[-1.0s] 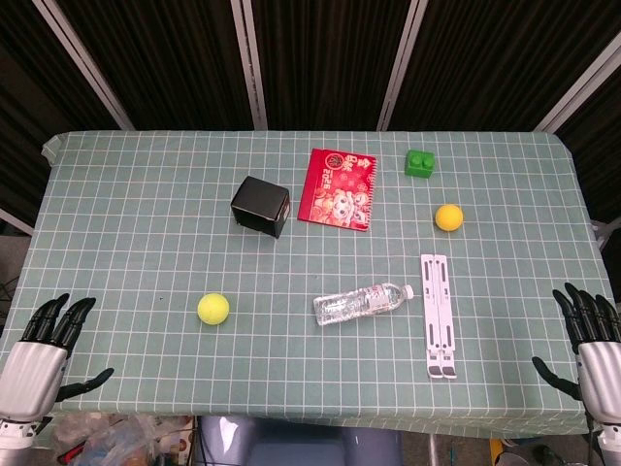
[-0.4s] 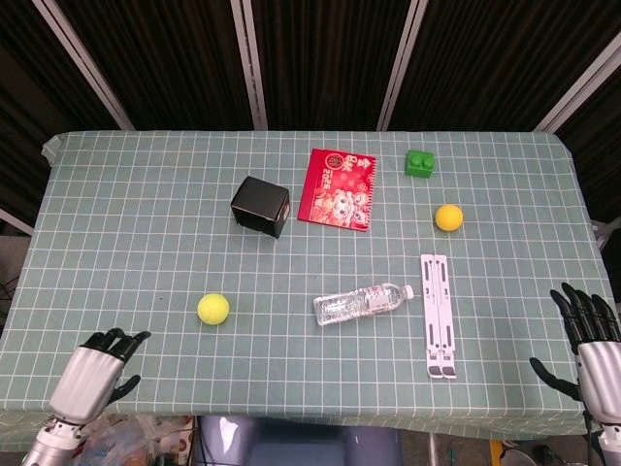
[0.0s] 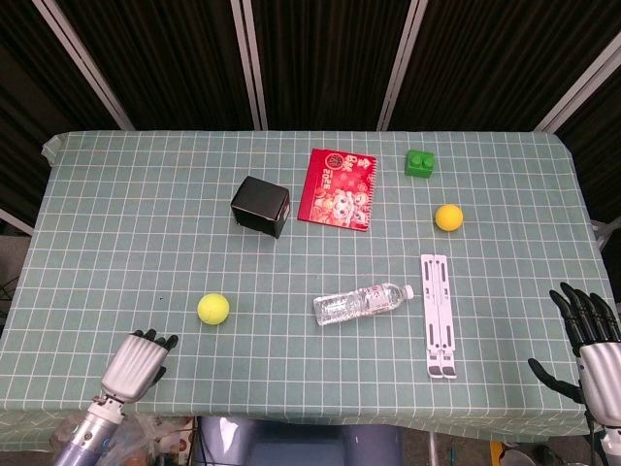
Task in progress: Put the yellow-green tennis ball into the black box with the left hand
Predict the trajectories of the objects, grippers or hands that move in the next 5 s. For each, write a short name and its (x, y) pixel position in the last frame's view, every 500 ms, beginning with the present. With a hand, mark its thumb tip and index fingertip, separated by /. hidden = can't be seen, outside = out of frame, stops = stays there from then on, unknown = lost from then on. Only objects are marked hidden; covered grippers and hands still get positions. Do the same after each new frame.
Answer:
yellow-green tennis ball: (213, 309) (213, 307) (216, 296) (217, 284) (219, 272) (221, 259) (224, 248) (227, 243) (231, 238) (235, 233) (240, 231)
left robot hand: (165, 369)/(176, 339) (195, 359)/(209, 329) (212, 346)/(220, 315) (213, 336)/(215, 303) (218, 323)/(219, 289) (223, 308)/(225, 276) (221, 296)/(224, 264) (215, 288)/(218, 256) (221, 283)/(227, 250) (223, 279)/(229, 246) (223, 276)/(231, 243)
right robot hand: (530, 360)/(550, 291) (536, 362)/(561, 294) (545, 364)/(575, 296) (547, 362)/(578, 294) (549, 359)/(581, 291) (551, 356)/(584, 289) (554, 354)/(588, 287) (555, 353)/(591, 286) (556, 353)/(593, 286) stops

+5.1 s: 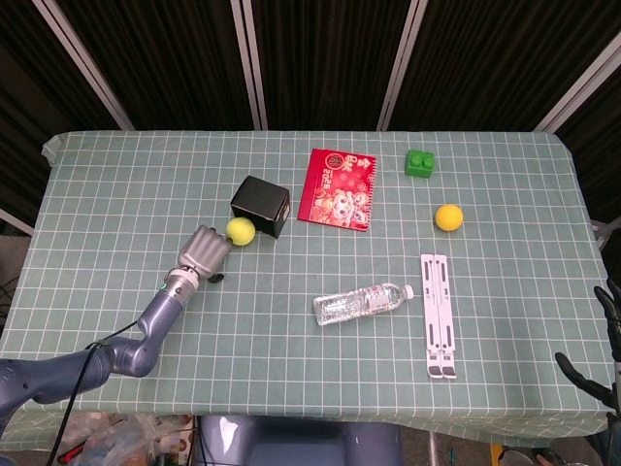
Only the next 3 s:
yellow-green tennis ball: (241, 231) (250, 224) (254, 218) (255, 213) stops
left robot hand: (223, 276)/(231, 243) (234, 276)/(242, 237) (239, 276)/(247, 234) (242, 277)/(250, 233) (247, 281)/(255, 236) (238, 308)/(247, 253) (198, 346)/(193, 276)

